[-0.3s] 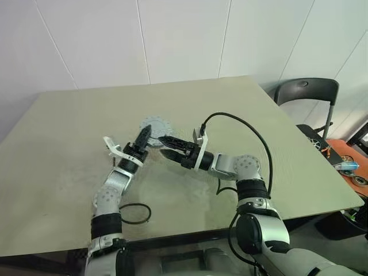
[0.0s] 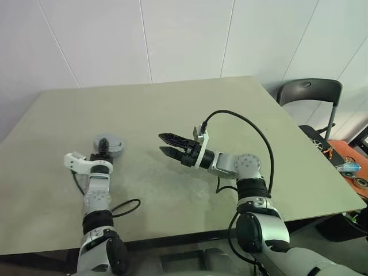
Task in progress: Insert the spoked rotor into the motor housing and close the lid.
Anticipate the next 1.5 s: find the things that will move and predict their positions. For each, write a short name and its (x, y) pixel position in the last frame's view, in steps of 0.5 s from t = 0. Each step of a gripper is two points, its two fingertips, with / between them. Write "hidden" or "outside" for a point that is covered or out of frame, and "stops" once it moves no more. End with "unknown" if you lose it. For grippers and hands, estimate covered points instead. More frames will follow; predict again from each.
gray round motor housing: (109, 145) (101, 148) (96, 150) (94, 152)
left gripper: (104, 138)/(105, 145) (96, 141)/(98, 149) (89, 140)/(89, 152) (81, 137)/(69, 152)

